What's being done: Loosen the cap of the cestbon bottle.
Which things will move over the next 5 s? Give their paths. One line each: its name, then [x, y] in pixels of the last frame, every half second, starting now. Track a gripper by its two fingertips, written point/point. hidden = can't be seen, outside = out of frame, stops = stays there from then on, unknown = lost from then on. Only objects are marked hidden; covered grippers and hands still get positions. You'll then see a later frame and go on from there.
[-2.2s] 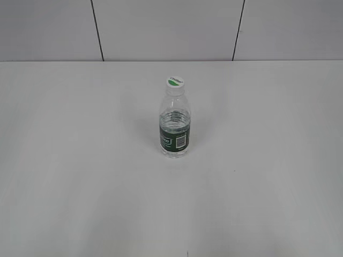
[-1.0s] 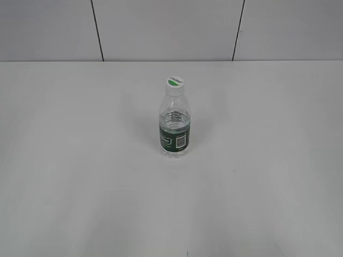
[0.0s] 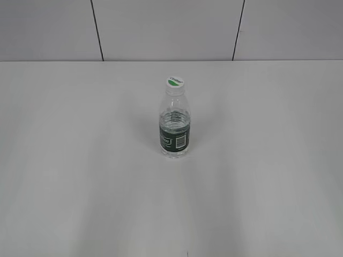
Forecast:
robot's left gripper: outside outside outside [8, 90]/[33, 95] [85, 105]/[98, 117] [119, 110]/[123, 124] [157, 112]/[158, 130] [175, 113]/[176, 131] [180, 128]/[184, 146] [180, 129]/[183, 143] [180, 129]/[183, 143]
robot's right gripper: outside outside outside [339, 44]/outside [324, 43]/outside [315, 47]/outside [314, 42]/outside [314, 41]/outside [310, 30]/[342, 19] [316, 29]/outside [296, 39]/[330, 29]

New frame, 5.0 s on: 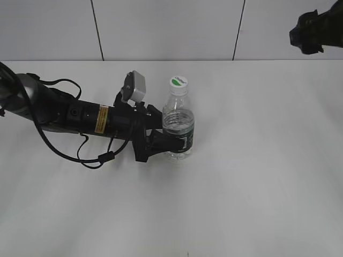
robot's right gripper: [298, 38]/[331, 29] [300, 56]/[328, 48] [261, 61]/[285, 56] [195, 64]/[217, 55] [171, 85]/[192, 75] [167, 93]/[188, 84] [172, 91]/[184, 85] [176, 93]/[181, 82] [180, 94]/[177, 81] [178, 98]/[175, 78] [168, 81]/[188, 65]

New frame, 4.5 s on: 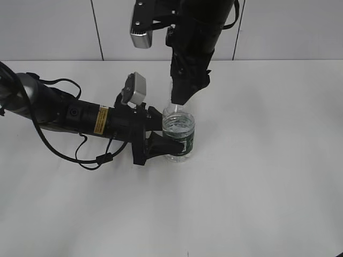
robot's right gripper: [178, 99]/[175, 78] [167, 80]/[188, 65] [166, 79]/[188, 72] [168, 91]/[187, 85] [174, 91]/[185, 84] [179, 93]/[180, 81] [180, 93]/[179, 81] [181, 97]/[179, 77] [168, 75]/[182, 59] [168, 76]/[193, 70] [167, 90]/[191, 84]

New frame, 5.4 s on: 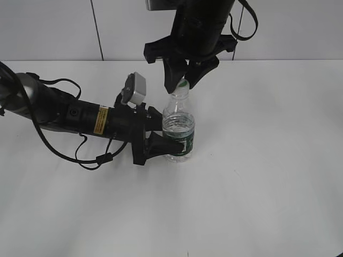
clear water bottle with green label: [178, 125] [178, 125] [178, 125] [178, 125] [178, 125] [178, 125] [178, 125] [178, 125] [177, 118] stops
white and green bottle cap: [180, 85] [180, 85] [179, 84] [181, 80] [191, 63] [211, 52] [243, 77] [242, 123] [236, 137] [233, 139] [232, 141]
robot's left gripper: [180, 133]/[182, 147] [180, 133]/[182, 147] [180, 133]/[182, 147] [180, 132]/[182, 146] [180, 133]/[182, 147] [180, 133]/[182, 147] [180, 133]/[182, 147] [180, 132]/[182, 146] [180, 125]/[183, 139] [178, 121]/[182, 134] [178, 119]/[183, 138]
robot's right gripper: [171, 89]/[187, 85] [175, 91]/[183, 82] [182, 92]/[175, 80] [184, 91]/[174, 79] [183, 61]/[178, 46] [199, 53]/[209, 43] [259, 86]/[271, 80] [237, 130]/[248, 127] [229, 140]/[240, 137] [227, 138]/[238, 135] [221, 138]/[240, 133]

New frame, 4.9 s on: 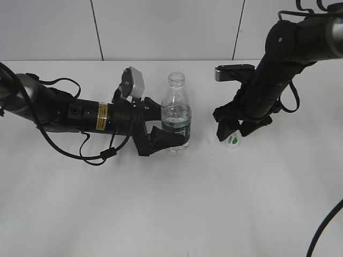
robot's left gripper: [178, 120]/[183, 136] [167, 119]/[171, 137] [127, 108]/[129, 122] [77, 72]/[90, 85] outside/[14, 73] outside outside outside outside outside outside
robot's right gripper: [222, 138]/[240, 134] [221, 135]/[241, 130] [222, 126]/[243, 121] [228, 116]/[249, 110] [238, 74]/[259, 65] [261, 63]/[284, 54] [312, 53]/[338, 51] outside outside outside outside

